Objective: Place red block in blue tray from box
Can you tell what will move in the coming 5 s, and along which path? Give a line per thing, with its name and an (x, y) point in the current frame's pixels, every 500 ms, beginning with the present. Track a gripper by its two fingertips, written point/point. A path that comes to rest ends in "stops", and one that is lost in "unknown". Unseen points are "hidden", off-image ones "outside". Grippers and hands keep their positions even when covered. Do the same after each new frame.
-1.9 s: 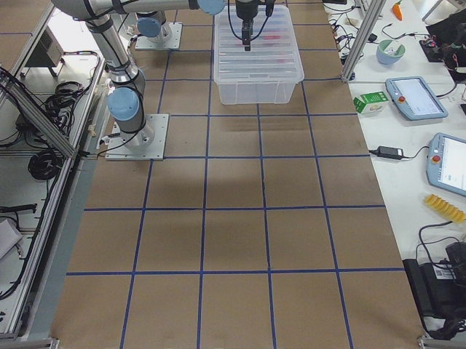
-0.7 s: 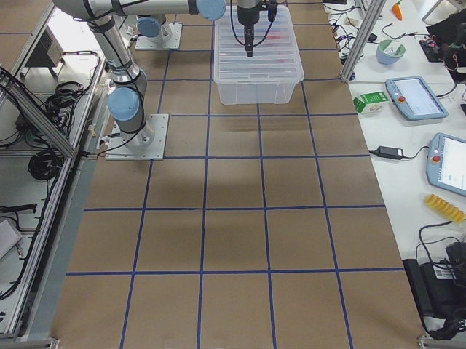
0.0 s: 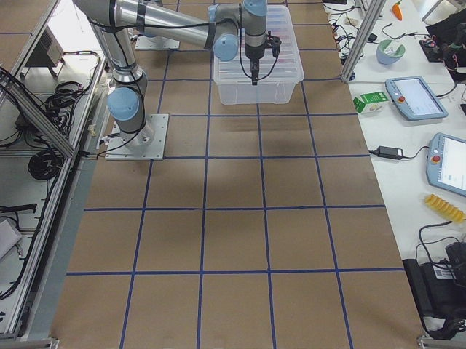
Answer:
clear plastic box lid: (256, 43) (256, 43) (257, 49) (258, 60) (259, 69) (260, 71) stops
robot's left gripper: outside outside outside outside outside outside outside outside outside/(245, 7) (240, 13)/(240, 22) (237, 23)/(237, 33)
robot's right gripper: (254, 73)/(255, 87) (256, 80)/(256, 93) (258, 85)/(259, 97) (260, 100)/(261, 113) (262, 112)/(261, 125) (262, 117)/(260, 131) (264, 110)/(262, 124) (253, 71)/(251, 87) (247, 45)/(247, 59) (251, 40)/(251, 54) (251, 40)/(251, 54)

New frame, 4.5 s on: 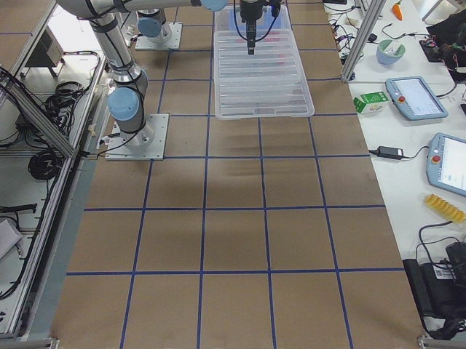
robot's left gripper: (240, 13)/(240, 23) (237, 24)/(237, 33) (238, 29)/(237, 38) (237, 32)/(237, 41) (236, 37)/(236, 46) (238, 42)/(238, 45) (246, 29)/(246, 33) (248, 6)/(248, 10) outside (245, 3)/(245, 5) (247, 13)/(247, 15)
robot's right gripper: (251, 40)/(251, 54) (251, 40)/(251, 54) (251, 40)/(251, 54) (251, 40)/(251, 54) (251, 41)/(251, 55) (251, 41)/(250, 55) (251, 40)/(250, 55) (251, 41)/(250, 55) (252, 44)/(251, 58) (258, 68)/(256, 84) (257, 104)/(255, 122)

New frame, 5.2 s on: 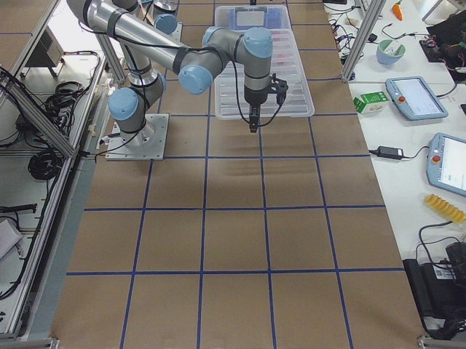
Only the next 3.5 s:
clear plastic box lid: (260, 73) (260, 70) (259, 64) (257, 51) (255, 43) stops
robot's left gripper: (248, 11)/(248, 15) outside outside outside stops
robot's right gripper: (256, 115)/(254, 133) (257, 122)/(255, 140) (258, 110)/(258, 127) (257, 95)/(258, 111) (254, 85)/(256, 99) (259, 72)/(261, 87) (253, 45)/(254, 59) (247, 38)/(247, 52)

